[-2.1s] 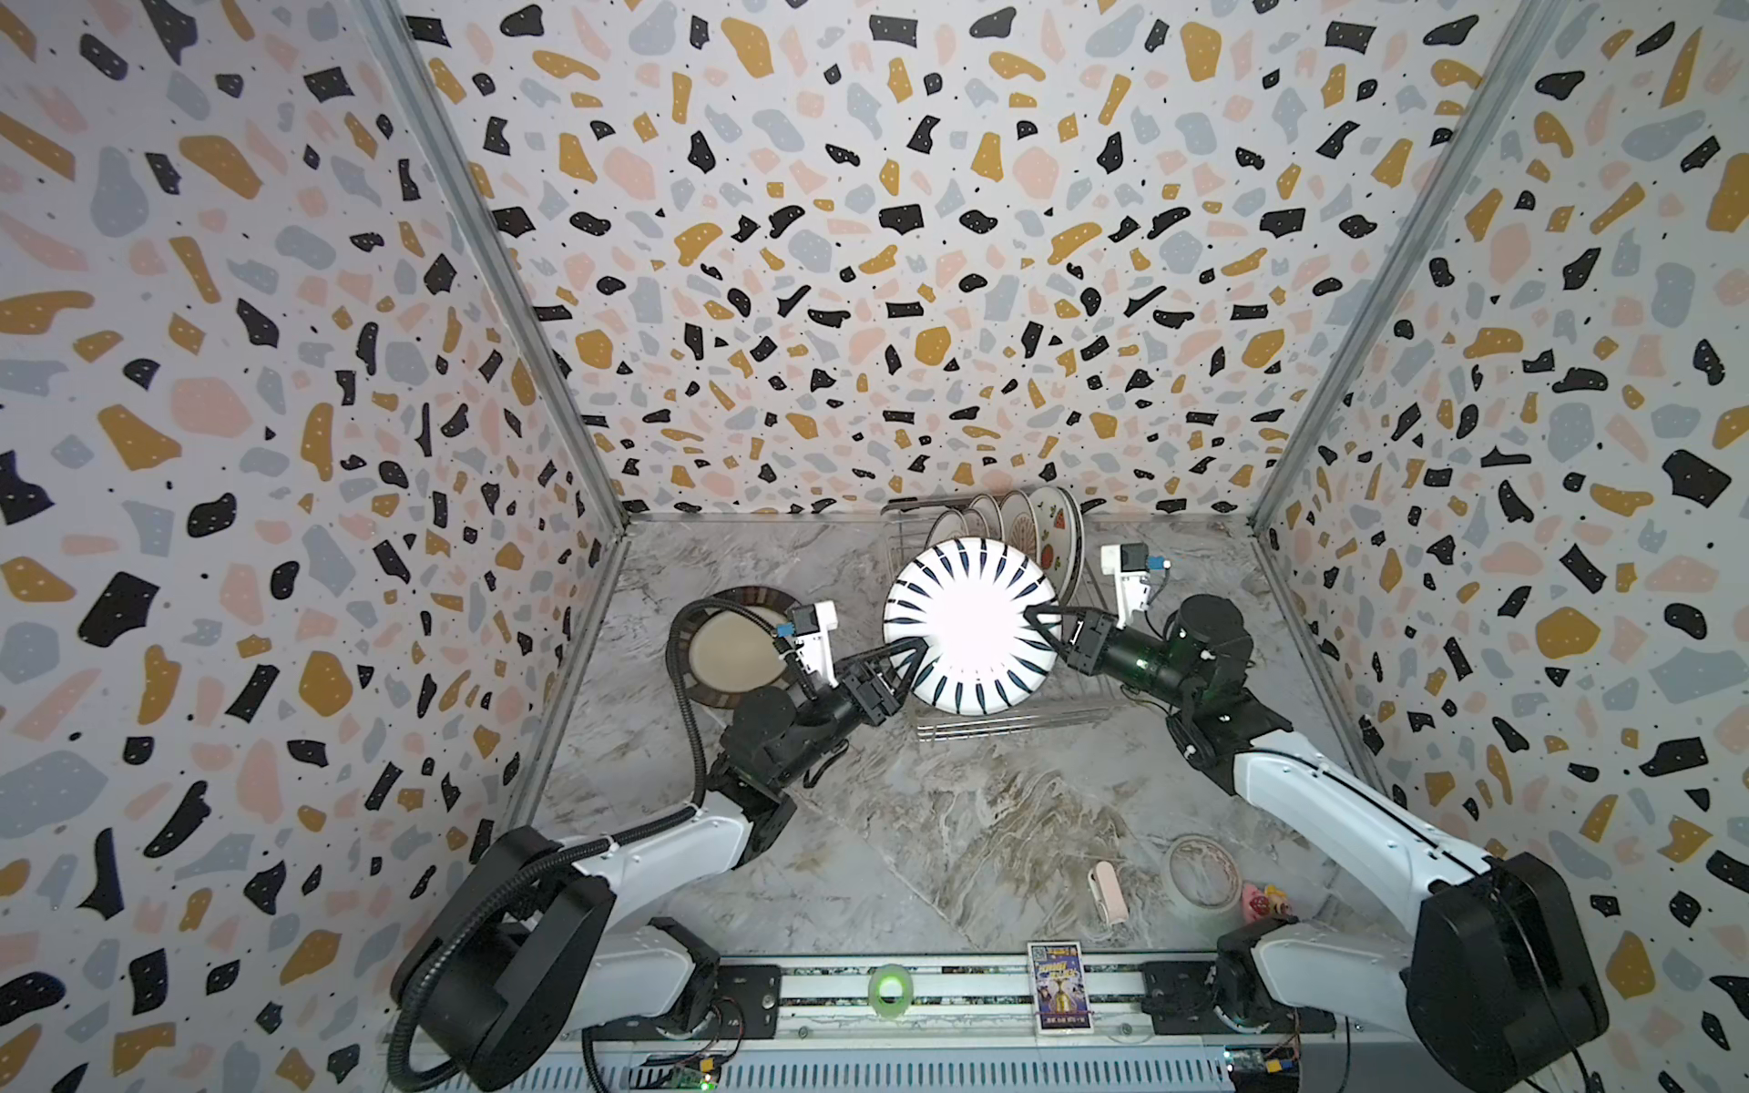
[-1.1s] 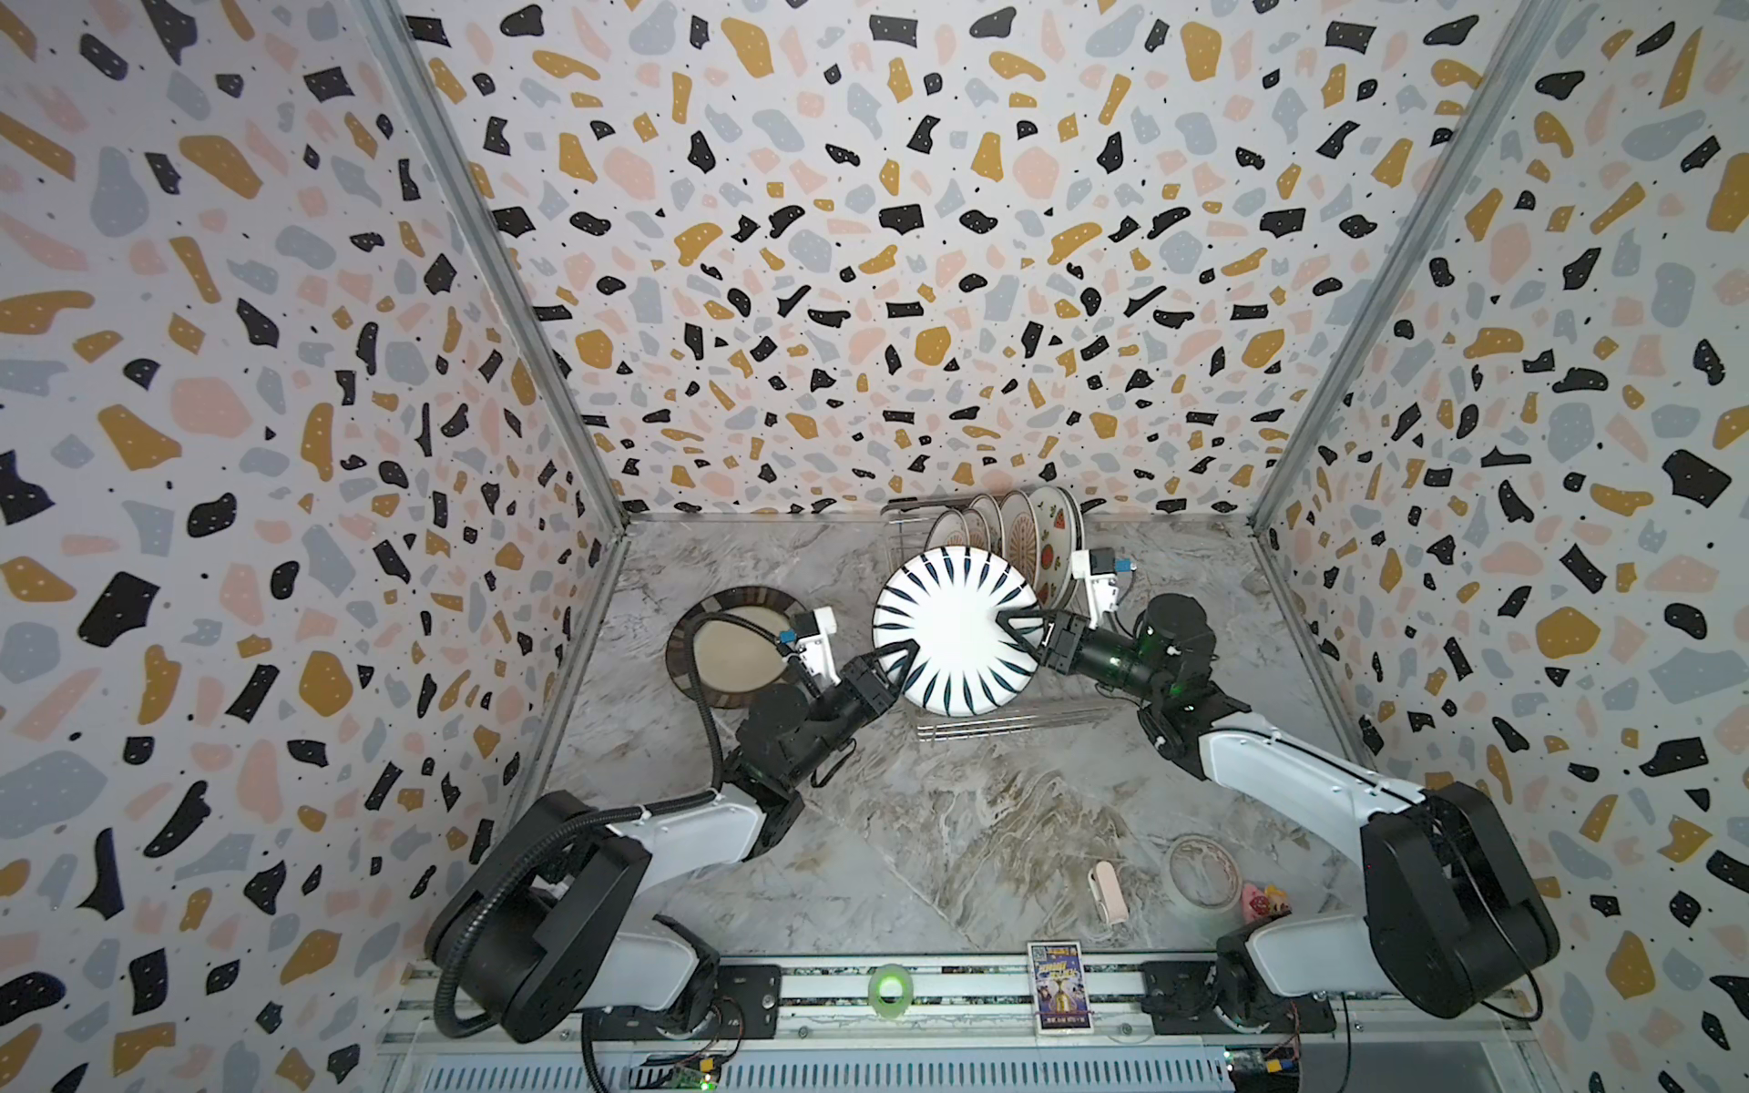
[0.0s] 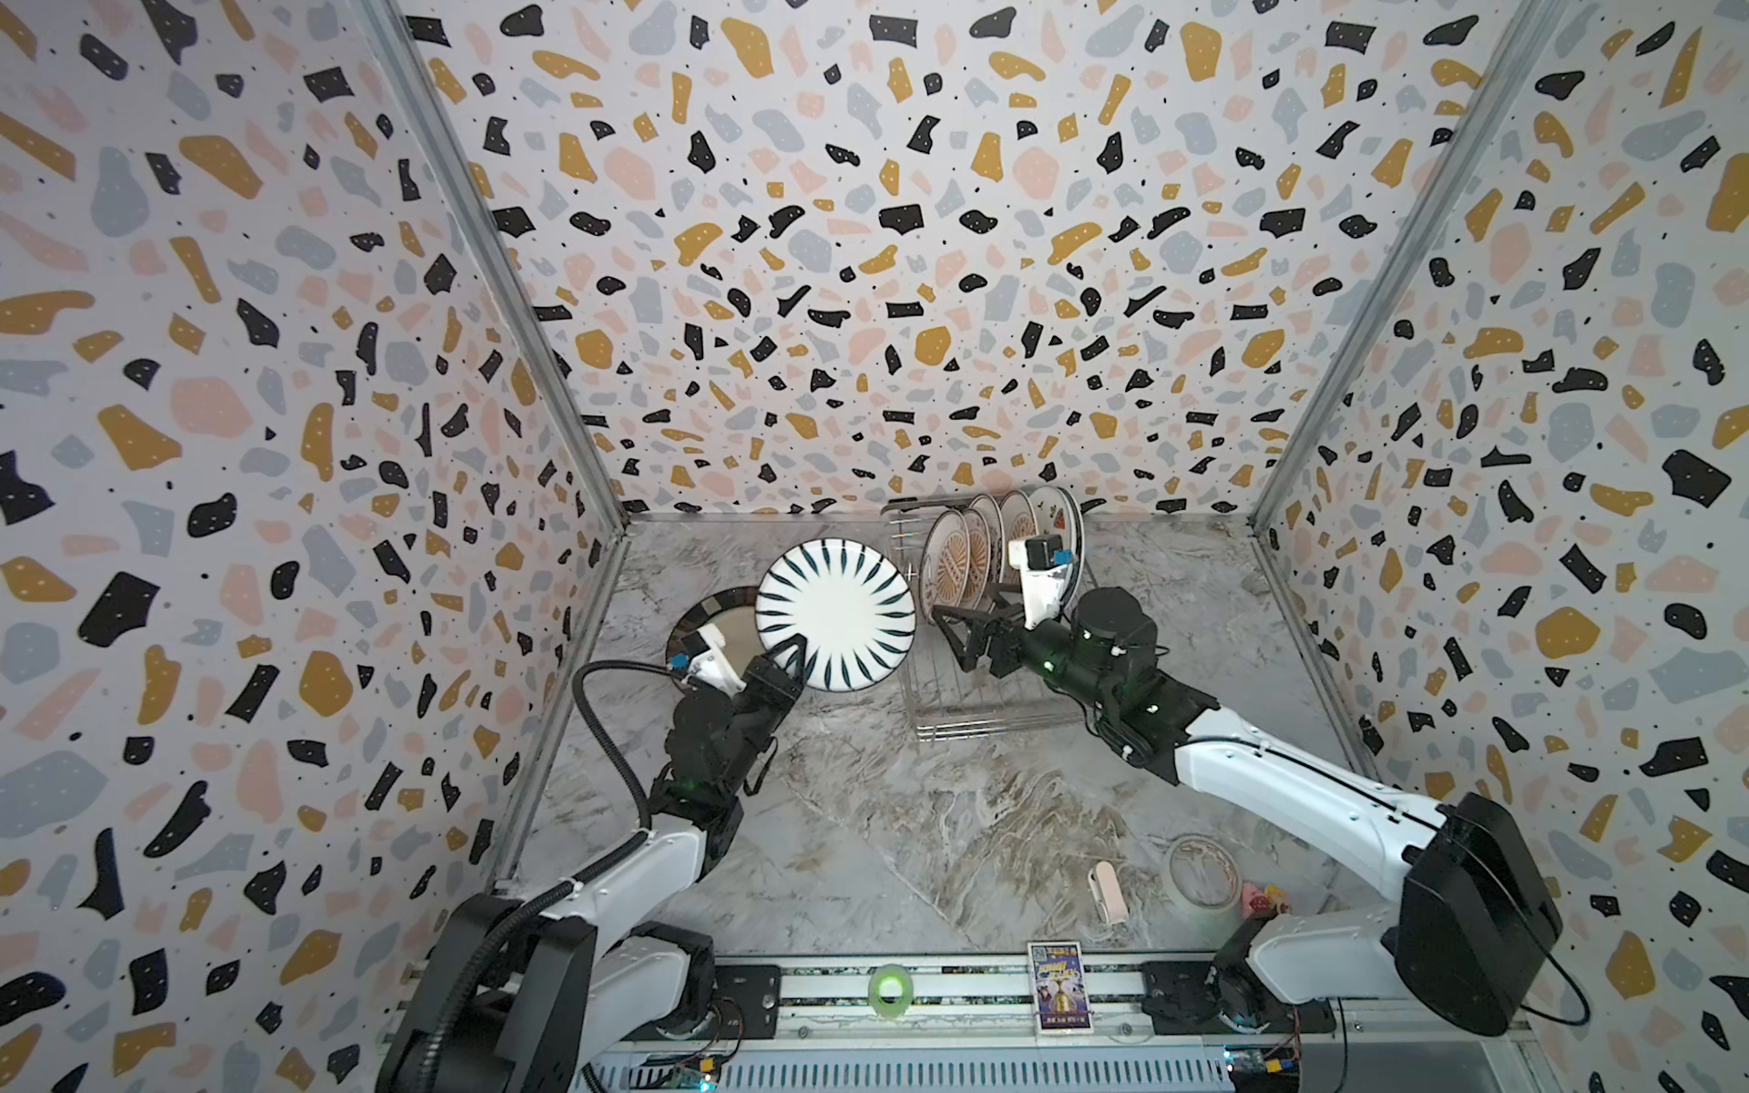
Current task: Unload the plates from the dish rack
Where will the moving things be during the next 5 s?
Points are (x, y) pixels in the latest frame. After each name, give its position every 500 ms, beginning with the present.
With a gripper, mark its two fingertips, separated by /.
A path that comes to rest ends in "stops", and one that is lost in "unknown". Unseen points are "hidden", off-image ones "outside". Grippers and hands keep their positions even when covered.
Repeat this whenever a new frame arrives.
black and white striped plate: (836, 615) (766, 629) (748, 642) (738, 647) stops
robot's left gripper: (801, 642)/(803, 638) (730, 663)/(732, 657) (720, 689)/(722, 682) (715, 678)/(718, 671) (718, 667)/(720, 660) (716, 666)/(719, 658) (708, 687)/(715, 670) (685, 697)/(700, 667) (662, 681)/(677, 648) (664, 668)/(700, 615) (794, 631)/(848, 619)
robot's right gripper: (936, 610)/(988, 590) (838, 627)/(894, 593) (798, 645)/(851, 610) (790, 643)/(843, 608) (791, 648)/(843, 612) (790, 649)/(842, 614) (788, 653)/(840, 617) (784, 659)/(836, 622) (784, 660)/(836, 621) (825, 614)/(889, 575) (964, 555)/(1033, 537)

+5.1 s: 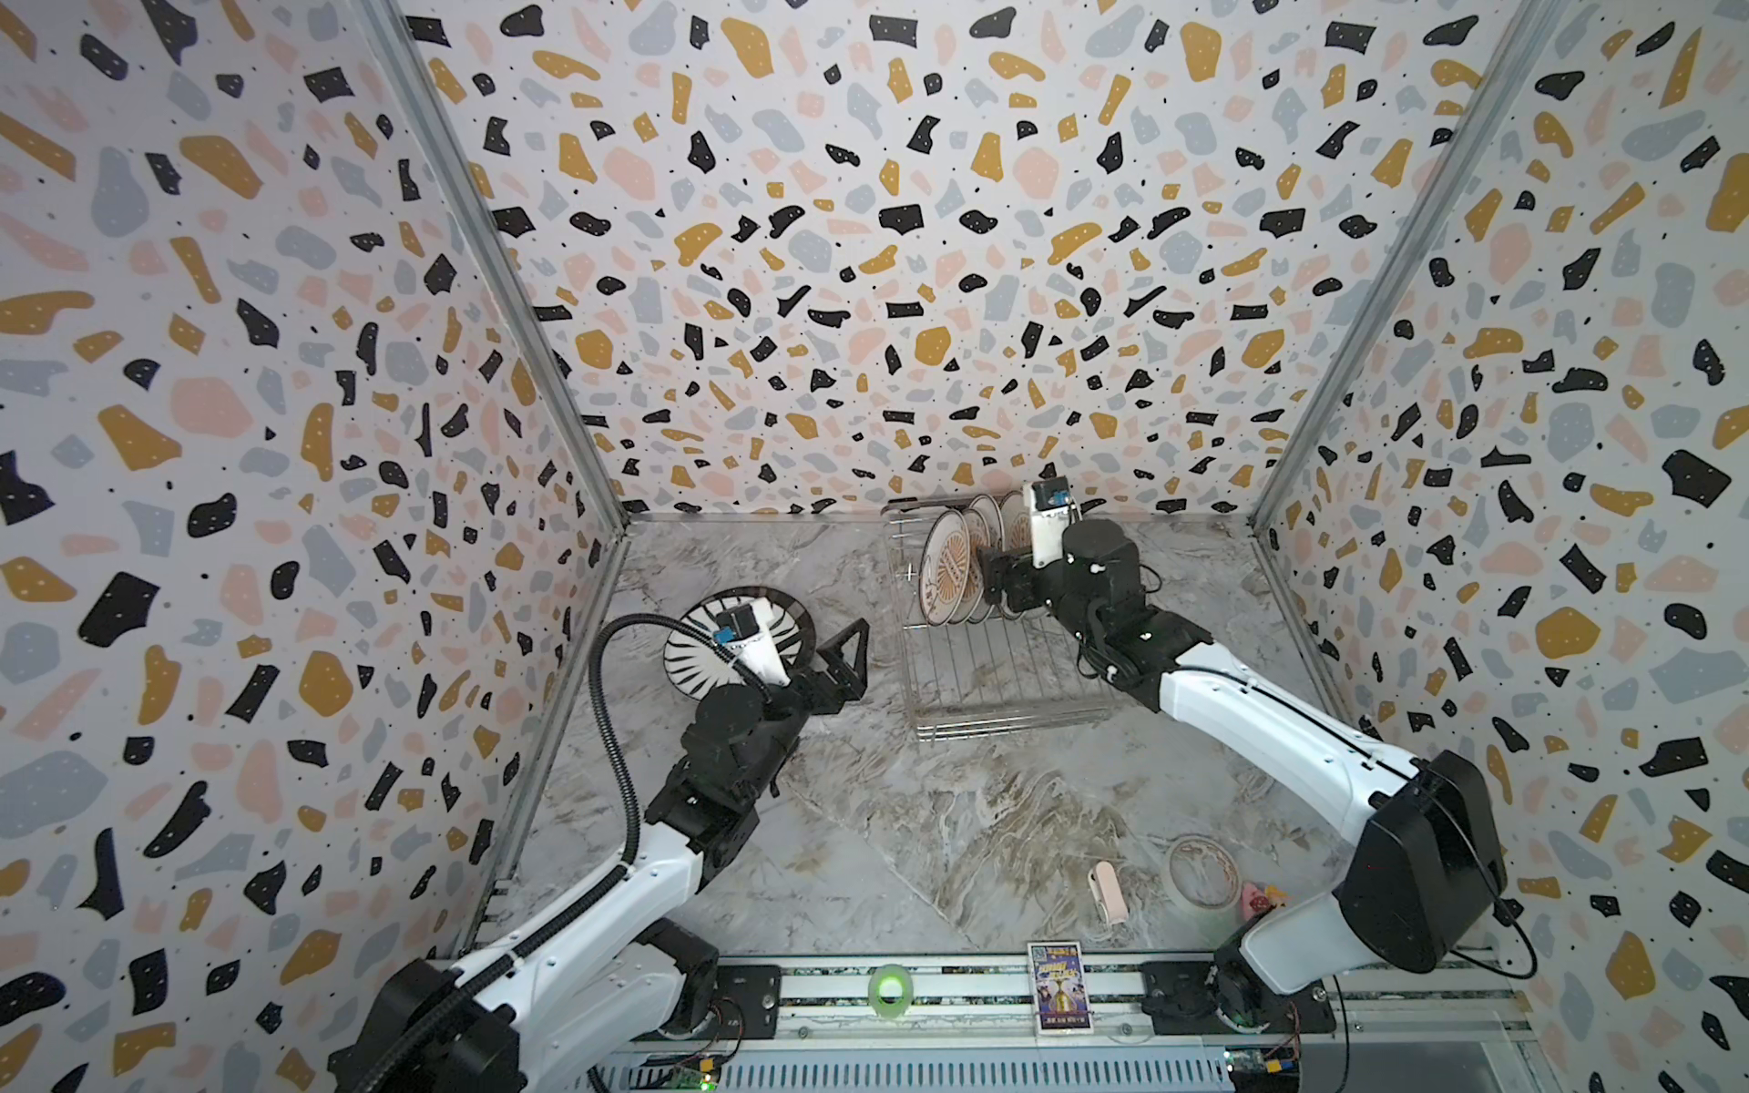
robot's left gripper: (806, 630)/(861, 622) (890, 623)/(945, 633) (916, 628)/(972, 641) (921, 628)/(977, 640) (917, 627)/(974, 637) (907, 619)/(965, 628) (904, 622)/(963, 630) (901, 624)/(959, 630) (900, 623)/(958, 628) (898, 626)/(956, 629) (873, 633)/(927, 639)
robot's right gripper: (979, 549)/(1046, 534) (1053, 517)/(1082, 517) (1054, 528)/(1073, 529) (1051, 535)/(1070, 536) (1038, 540)/(1058, 539) (1043, 540)/(1059, 540) (1046, 541)/(1059, 541) (1050, 539)/(1061, 538) (1079, 518)/(1091, 518) (1099, 531)/(1112, 531) (1073, 541)/(1085, 540)

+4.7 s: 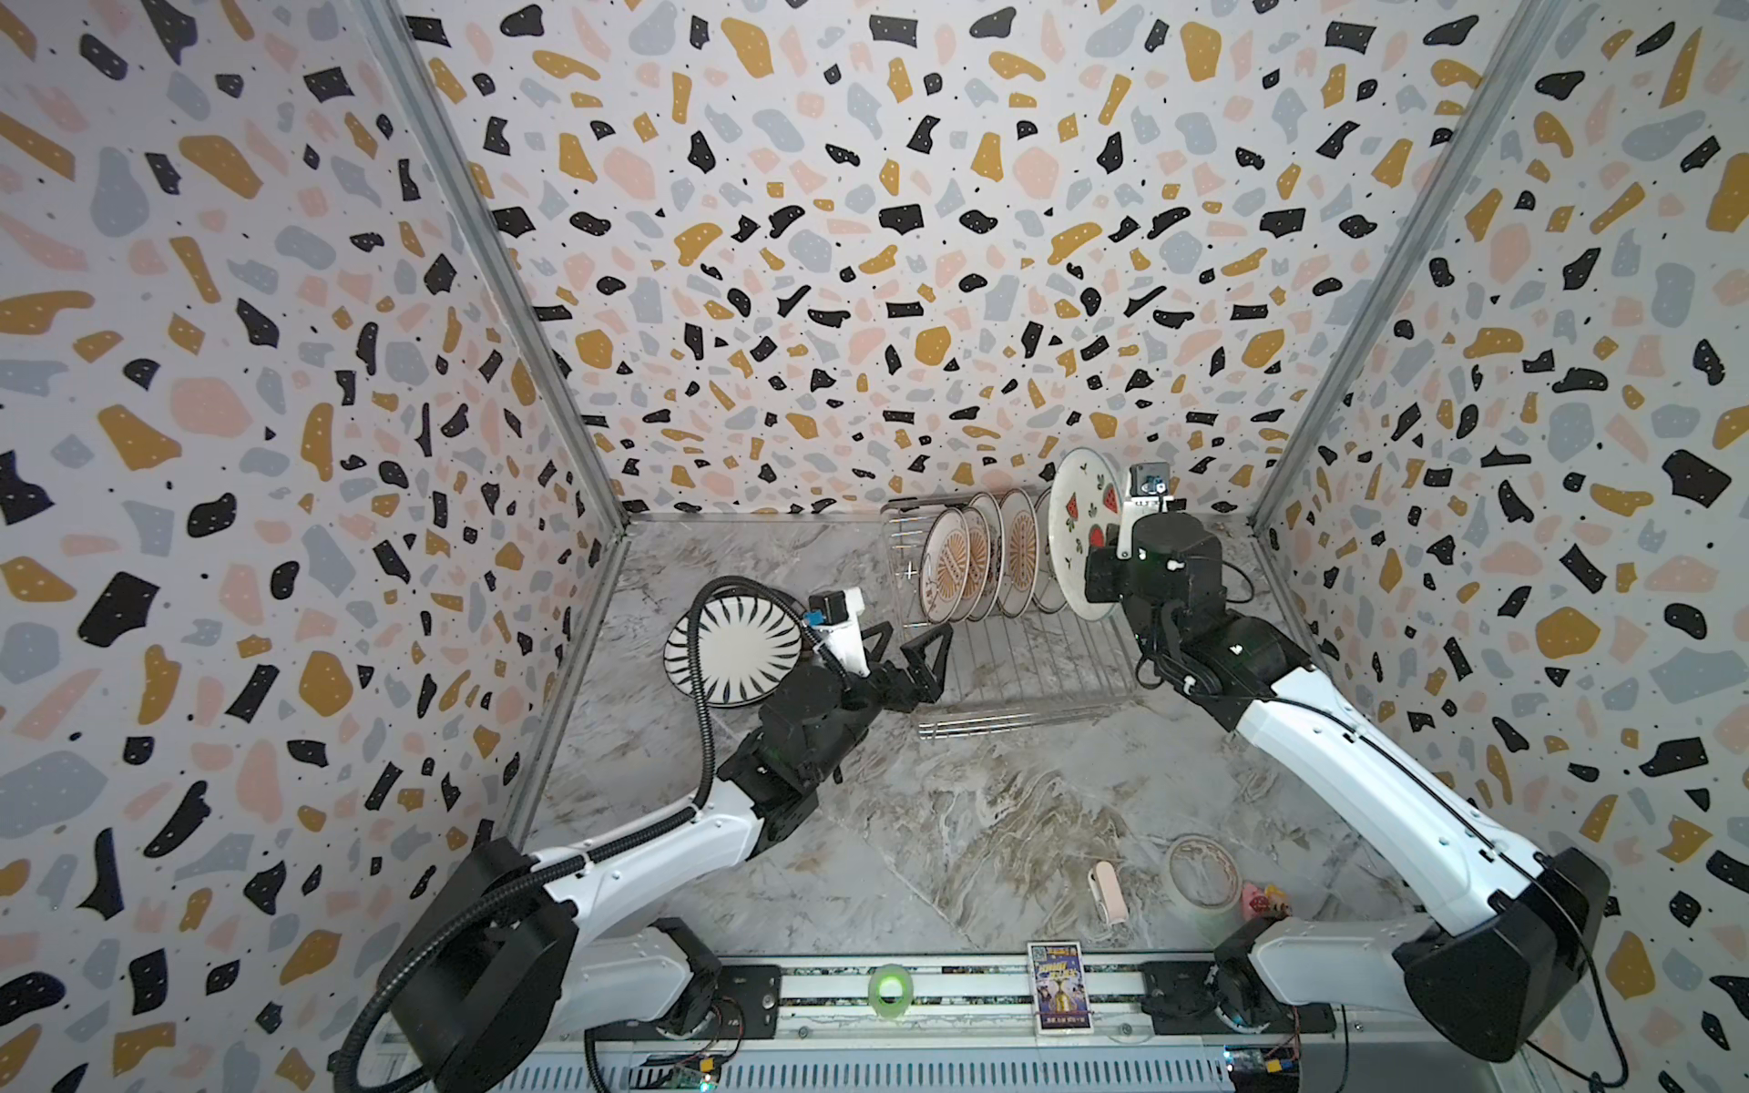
watermelon pattern plate: (1085, 533) (1014, 568) (943, 596) (924, 609) (914, 618) (906, 625) (906, 628) (905, 631) (858, 620) (762, 618) (716, 653)
robot's left gripper: (893, 625)/(950, 628) (852, 641)/(899, 645) (851, 656)/(889, 666) (859, 655)/(883, 655) (861, 651)/(873, 650) (864, 653)/(873, 651) (868, 649)/(871, 648) (866, 655)/(868, 652) (825, 651)/(826, 648) (740, 655)/(741, 649) (697, 693)/(698, 687)
robot's right gripper: (1108, 529)/(1121, 528) (1045, 558)/(1055, 556) (976, 581)/(982, 579) (958, 592)/(961, 589) (945, 600)/(948, 597) (939, 605)/(942, 603) (938, 605)/(941, 603) (931, 609)/(945, 603) (921, 606)/(950, 597) (862, 595)/(912, 570) (809, 622)/(860, 593)

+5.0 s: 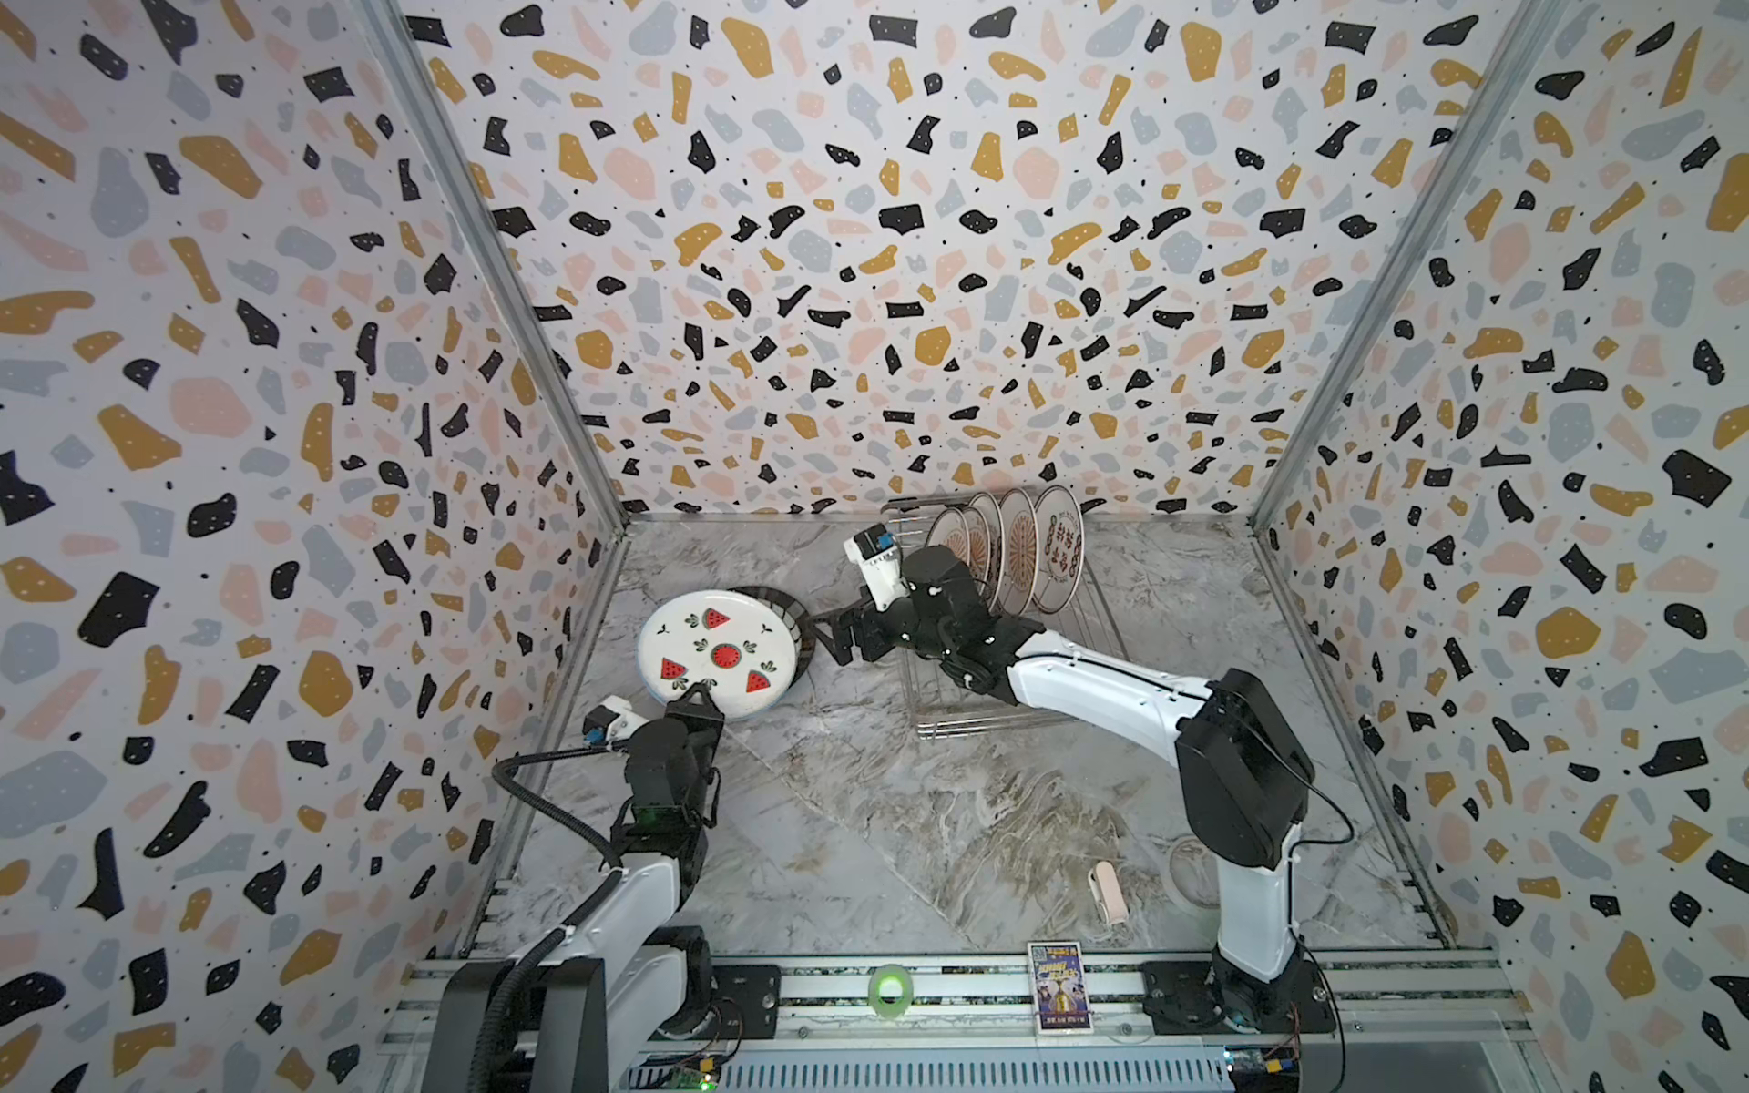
robot's left gripper: (697, 693)/(698, 687) (691, 701)/(693, 694) (697, 688)/(699, 681) (705, 677)/(707, 670) (695, 687)/(705, 664) (675, 694)/(691, 660) (683, 700)/(696, 674) (686, 699)/(695, 680) (680, 698)/(696, 665) (653, 695)/(682, 637) (739, 643)/(789, 612)
robot's right gripper: (808, 622)/(860, 593) (801, 634)/(853, 604) (804, 631)/(857, 601) (805, 633)/(858, 603) (805, 634)/(858, 604) (805, 634)/(858, 604) (805, 634)/(858, 604) (807, 635)/(860, 605) (815, 641)/(868, 611) (864, 593)/(926, 565) (977, 543)/(1041, 532)

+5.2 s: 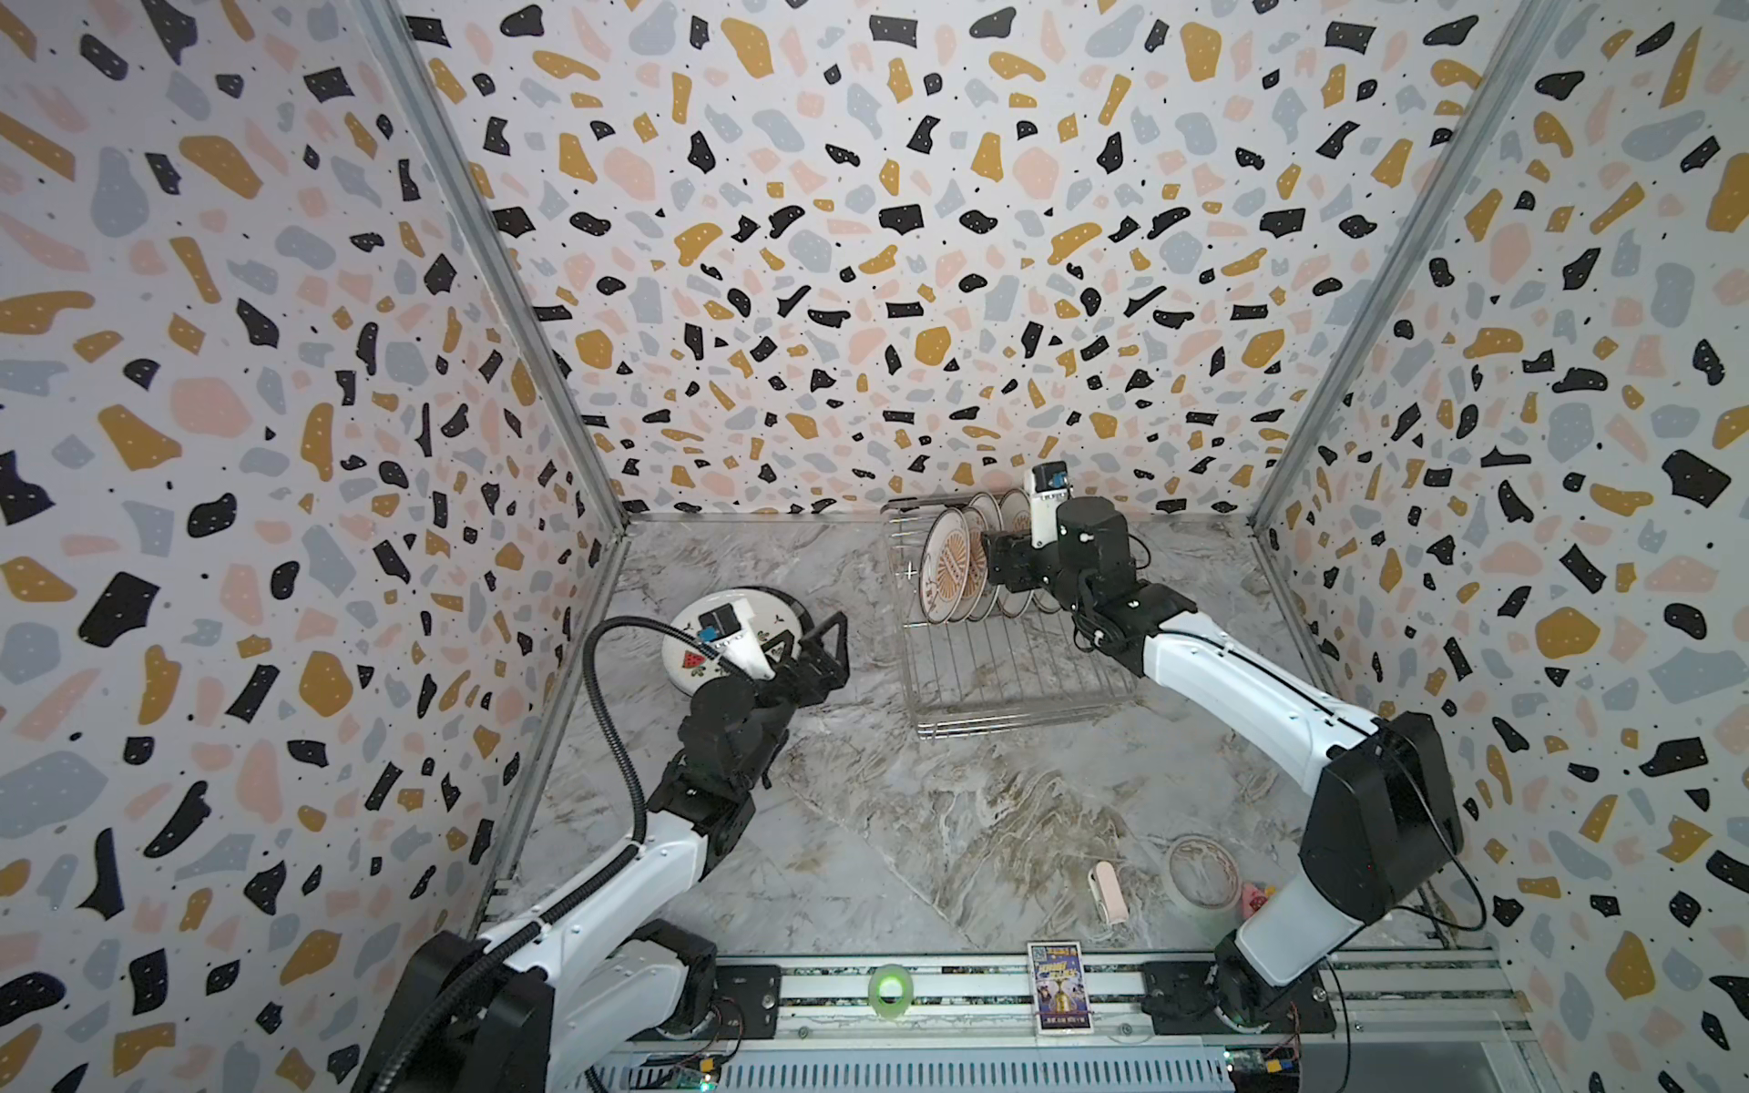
white plate with red characters: (978, 557) (978, 557) (978, 557) (978, 557) (978, 557) (976, 557) (977, 550) (995, 538) (1020, 544) (1015, 577) (979, 610)
robot's left gripper: (790, 632)/(841, 616) (855, 629)/(907, 629) (873, 630)/(923, 629) (877, 627)/(925, 626) (877, 631)/(924, 630) (871, 633)/(918, 632) (870, 637)/(917, 636) (865, 638)/(911, 636) (859, 636)/(905, 634) (867, 649)/(912, 659) (885, 658)/(918, 664)
robot's right gripper: (985, 536)/(1039, 527) (996, 517)/(1024, 514) (996, 516)/(1014, 514) (994, 527)/(1008, 525) (997, 527)/(1007, 526) (994, 524)/(1000, 523) (1003, 506)/(1009, 505) (1018, 507)/(1024, 505) (1057, 516)/(1064, 515) (1067, 544)/(1073, 543) (1015, 583)/(1019, 581)

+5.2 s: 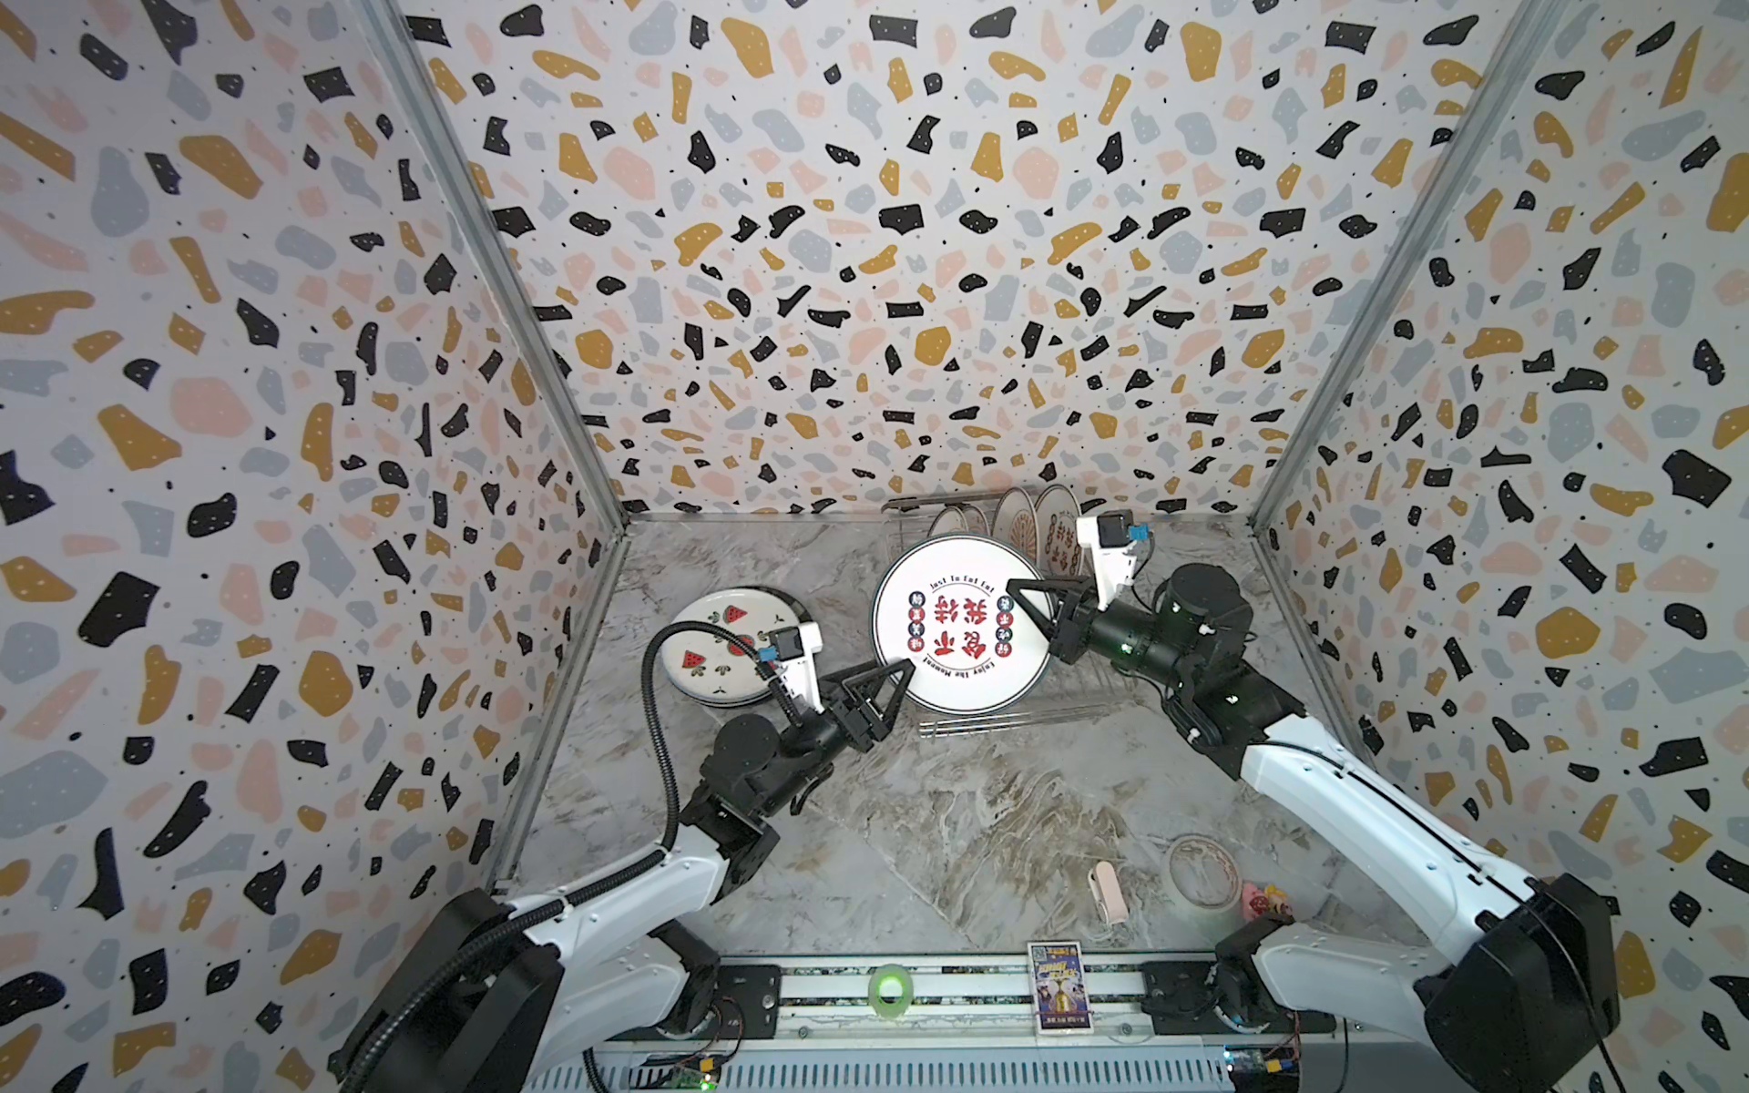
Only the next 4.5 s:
white plate with red characters: (962, 626) (960, 647) (957, 659) (950, 665) (941, 669) (894, 661) (831, 666) (809, 695) (814, 732) (817, 738)
robot's left gripper: (891, 662)/(913, 666) (893, 674)/(904, 675) (895, 675)/(897, 675) (892, 683)/(893, 683) (880, 686)/(882, 685) (839, 685)/(841, 684) (768, 696)/(771, 695) (758, 728)/(760, 725) (767, 767)/(769, 764) (771, 775)/(773, 771)
robot's right gripper: (1009, 585)/(1012, 583) (1003, 615)/(1006, 613) (1001, 618)/(1003, 617) (987, 632)/(1005, 616) (992, 633)/(1028, 612) (972, 654)/(1019, 627) (913, 661)/(961, 623) (891, 670)/(940, 630) (868, 692)/(915, 646) (859, 693)/(907, 647)

